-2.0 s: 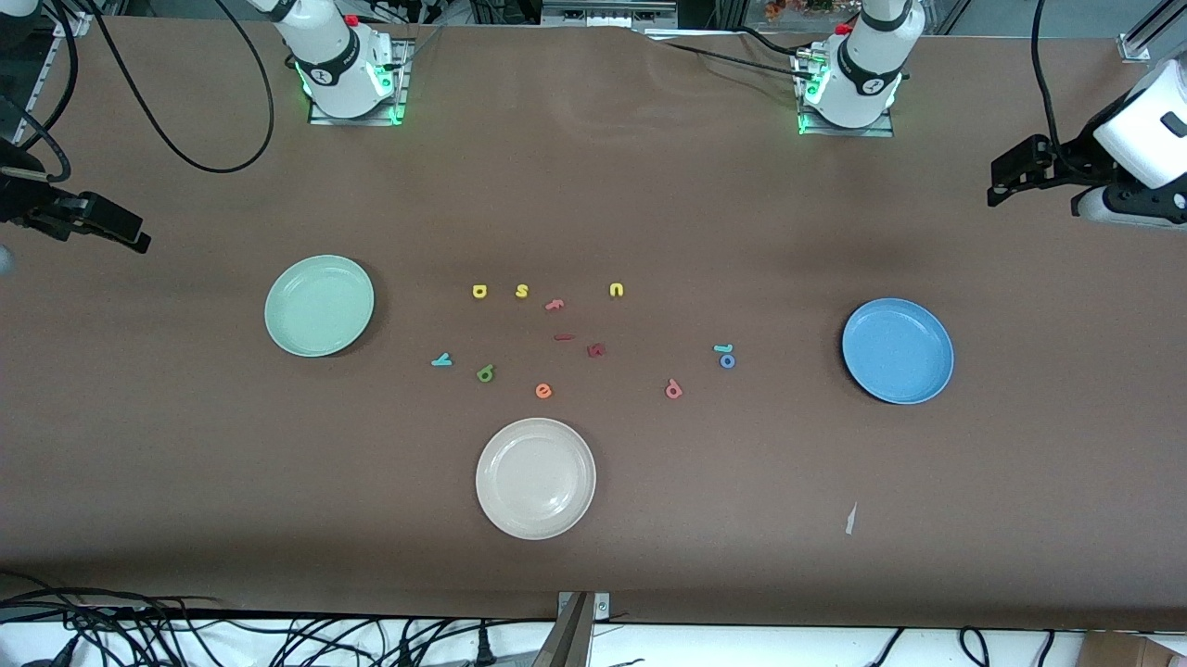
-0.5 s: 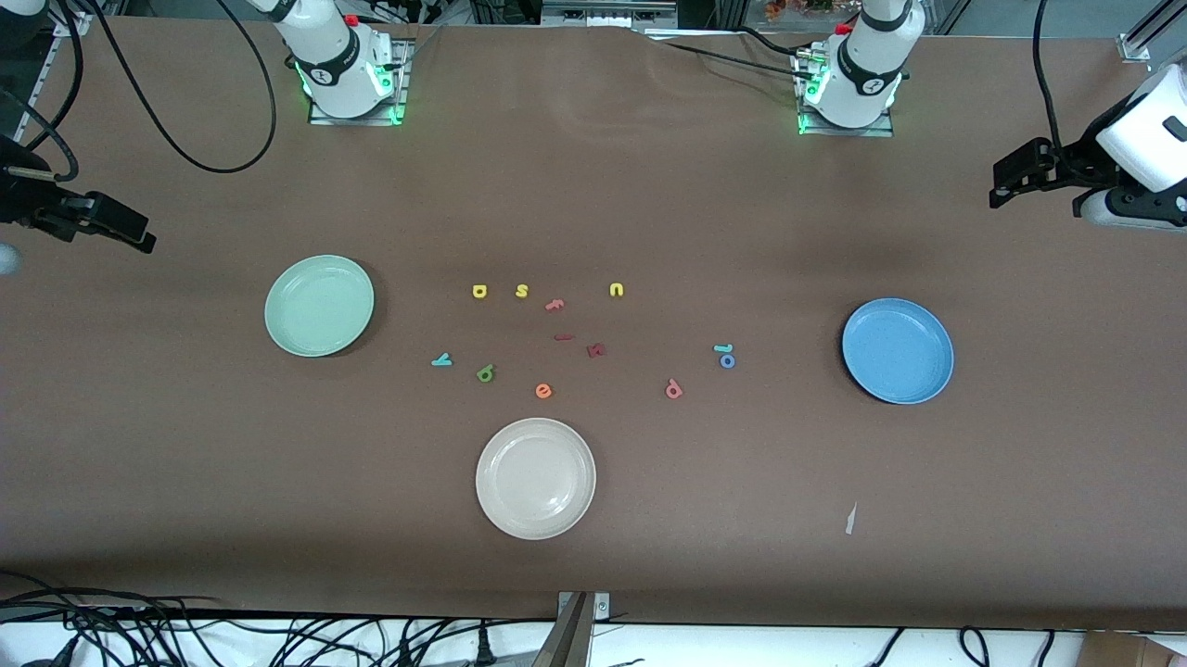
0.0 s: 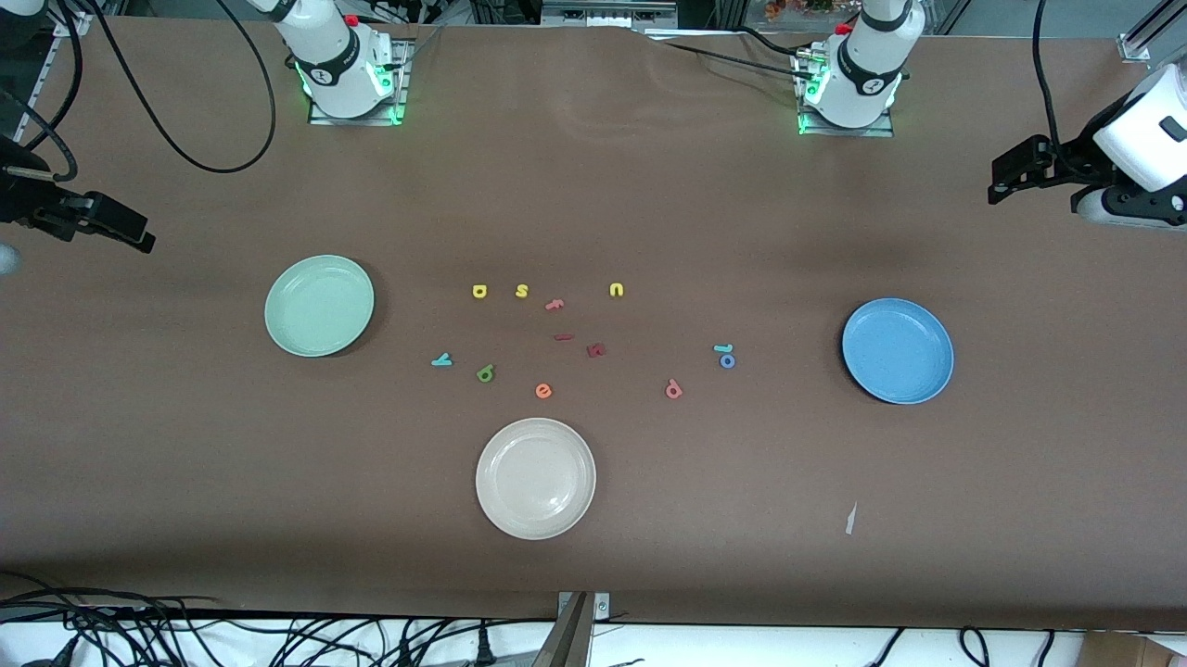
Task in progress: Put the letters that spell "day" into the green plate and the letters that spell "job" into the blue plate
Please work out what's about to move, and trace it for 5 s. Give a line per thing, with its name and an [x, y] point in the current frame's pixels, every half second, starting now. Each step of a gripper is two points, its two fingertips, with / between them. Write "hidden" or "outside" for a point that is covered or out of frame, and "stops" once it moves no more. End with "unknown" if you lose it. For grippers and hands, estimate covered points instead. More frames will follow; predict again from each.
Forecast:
robot's right gripper: [77, 235]/[148, 246] [77, 235]/[148, 246] [77, 235]/[149, 246] [77, 235]/[149, 246] [77, 235]/[149, 246] [77, 234]/[149, 245] [78, 234]/[150, 245] [90, 233]/[162, 243] [220, 281]/[284, 283] [328, 348]/[382, 353] [393, 369]/[438, 370]

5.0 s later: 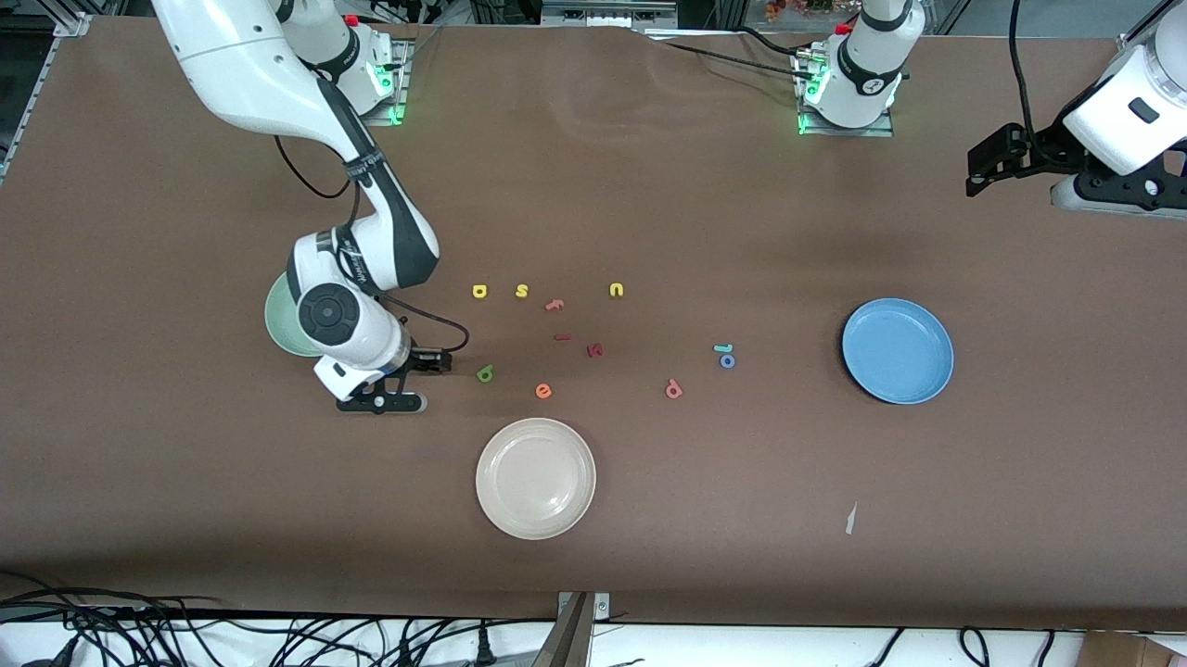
robot's left gripper: [970, 188]/[1048, 196] [970, 187]/[1048, 195] [970, 187]/[1048, 195] [970, 187]/[1047, 195] [970, 187]/[1048, 195] [966, 193]/[1043, 200] [950, 195]/[1026, 205] [953, 200]/[1029, 209] [948, 202]/[1024, 212] [901, 223]/[974, 237] [822, 291]/[883, 309]
robot's right gripper: [390, 369]/[436, 370] [417, 370]/[454, 369] [418, 368]/[454, 367] [426, 366]/[455, 365] [432, 365]/[452, 364] [374, 351]/[395, 349] [325, 306]/[345, 304] [314, 288]/[346, 286] [372, 277]/[421, 283] [441, 289]/[478, 296] [459, 293]/[491, 297]

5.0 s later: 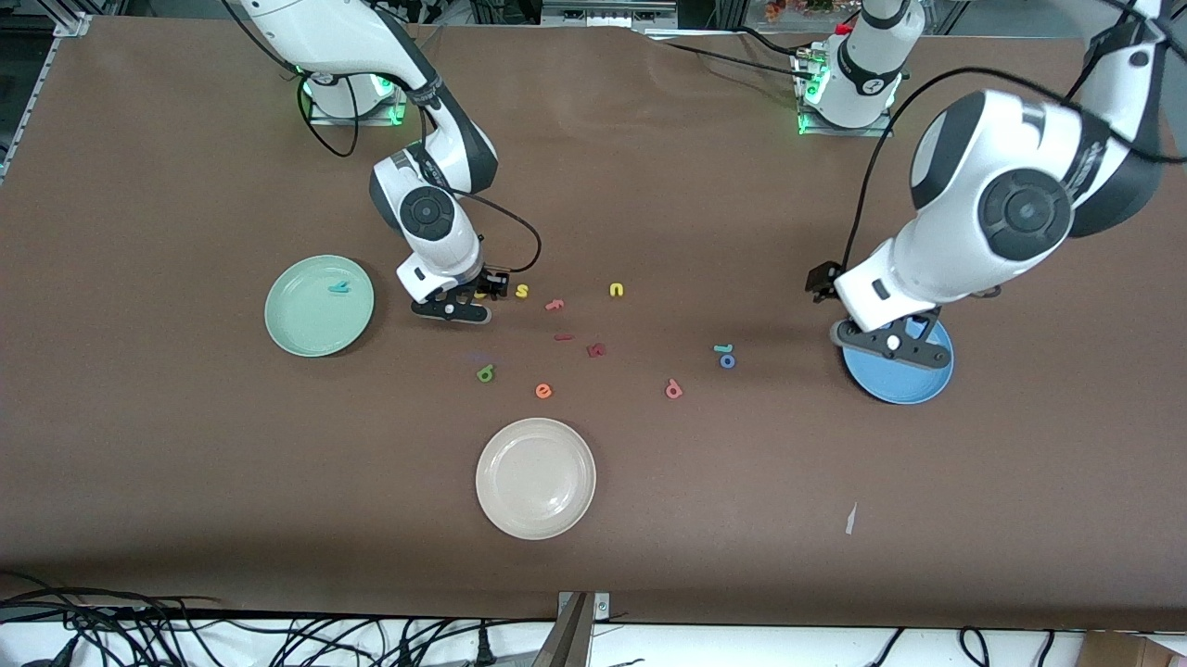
yellow letter d: [478, 291] hidden hidden hidden hidden [313, 295] hidden [313, 295] stops
blue letter o: [727, 361] [727, 361] [727, 361] [727, 361] hidden hidden hidden hidden hidden hidden [857, 335]
robot's left gripper: [818, 295]/[880, 313] [776, 327]/[829, 345] [733, 346]/[782, 361] [712, 351]/[757, 364] [699, 346]/[742, 357] [703, 349]/[738, 358] [712, 353]/[732, 358] [715, 356]/[730, 359] [762, 371]/[778, 374] [861, 354]/[877, 359] [861, 322]/[886, 331]
robot's right gripper: [460, 293]/[492, 297] [477, 294]/[491, 296] [450, 298]/[464, 299] [323, 298]/[337, 295] [297, 291]/[312, 289] [288, 289]/[337, 284] [370, 280]/[421, 286] [411, 302]/[460, 312] [443, 355]/[485, 366] [458, 376]/[491, 385] [467, 374]/[499, 382]

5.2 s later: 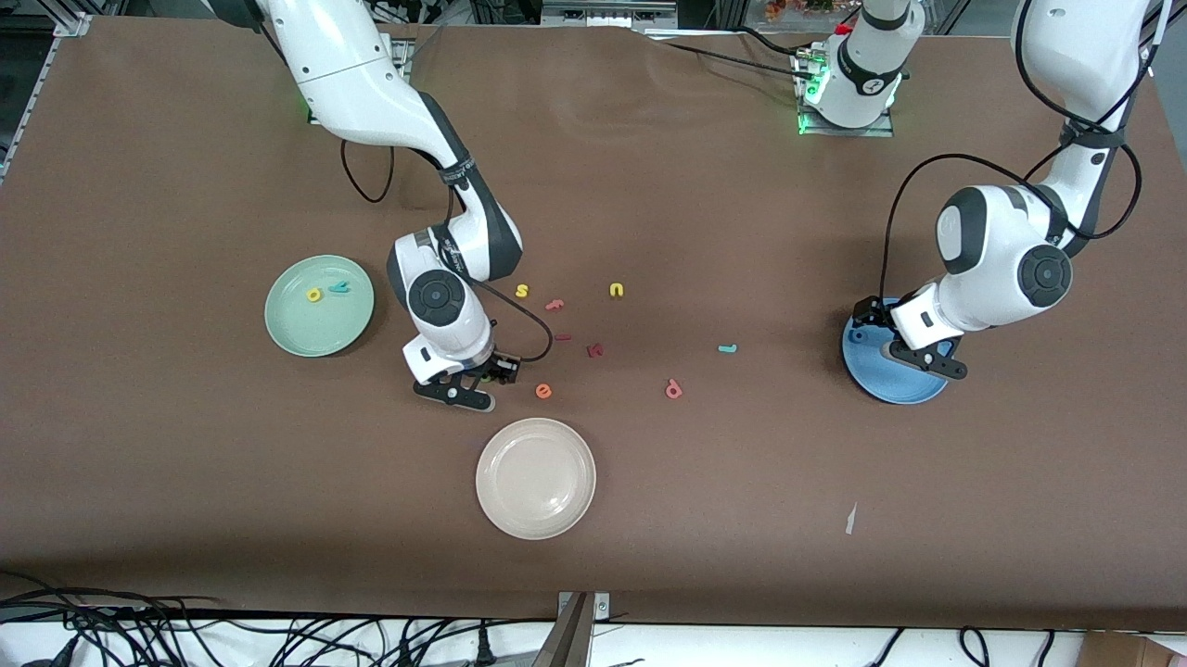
teal letter j: [727, 348] [727, 348] hidden hidden hidden hidden hidden hidden hidden [877, 335] [877, 335]
robot's left gripper: [855, 322]/[892, 335] [744, 325]/[779, 346] [717, 333]/[750, 354] [713, 334]/[741, 354] [723, 346]/[732, 352] [750, 363]/[757, 368] [868, 343]/[876, 347] [891, 324]/[913, 337] [809, 328]/[845, 350] [701, 339]/[739, 359] [676, 371]/[711, 381]
robot's right gripper: [471, 373]/[501, 380] [476, 368]/[491, 371] [393, 349]/[409, 348] [313, 313]/[329, 311] [304, 312]/[325, 309] [274, 308]/[327, 299] [216, 288]/[276, 278] [107, 240]/[181, 231] [34, 198]/[110, 202] [79, 216]/[154, 220] [72, 221]/[146, 221]

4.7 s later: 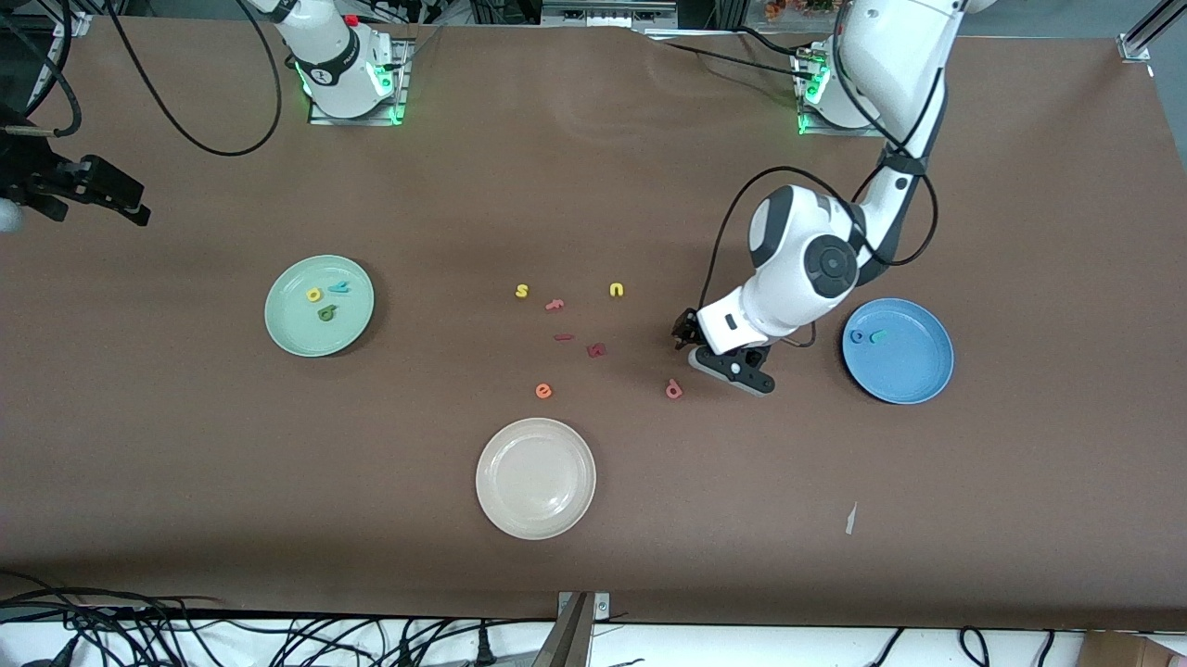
pink letter b: [673, 389] hidden hidden hidden hidden hidden hidden hidden hidden [901, 365] [907, 370]
robot's left gripper: [680, 344]/[717, 361] [671, 380]/[706, 389] [660, 381]/[695, 389] [655, 378]/[691, 386] [657, 382]/[691, 389] [664, 387]/[685, 391] [667, 391]/[683, 394] [739, 391]/[756, 394] [819, 375]/[837, 378] [900, 363]/[918, 368] [894, 342]/[934, 354]

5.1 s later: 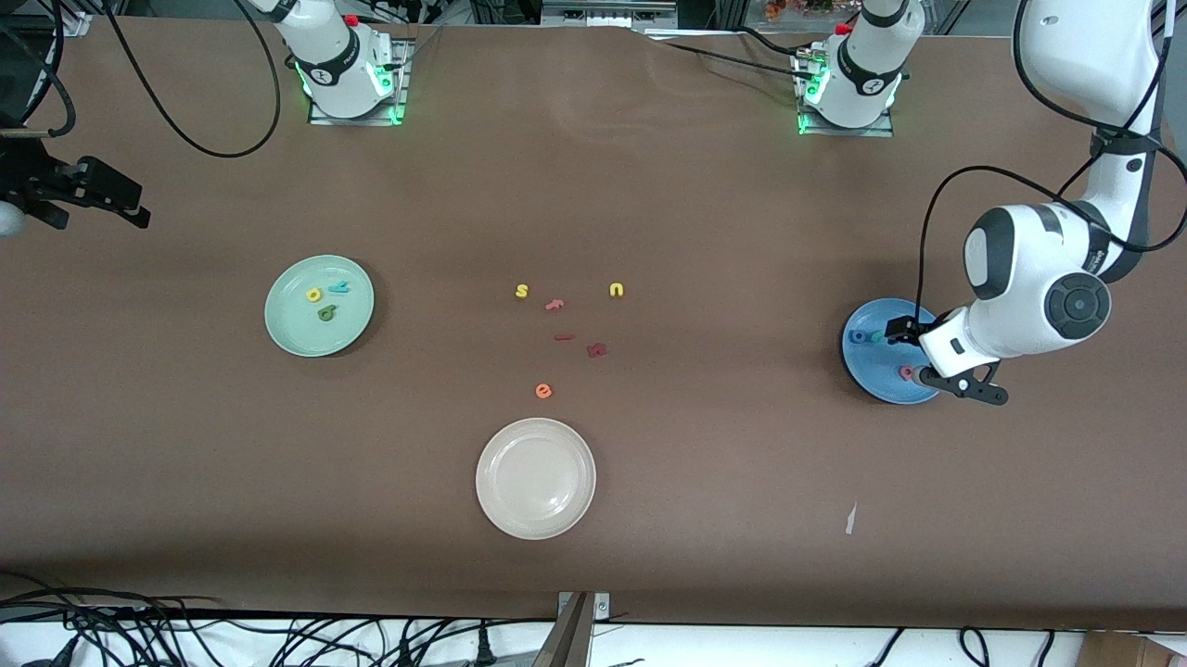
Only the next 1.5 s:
robot's left gripper: [891, 337]/[939, 351] [897, 311]/[951, 327] [951, 240]/[1016, 264] [995, 202]/[1070, 224]

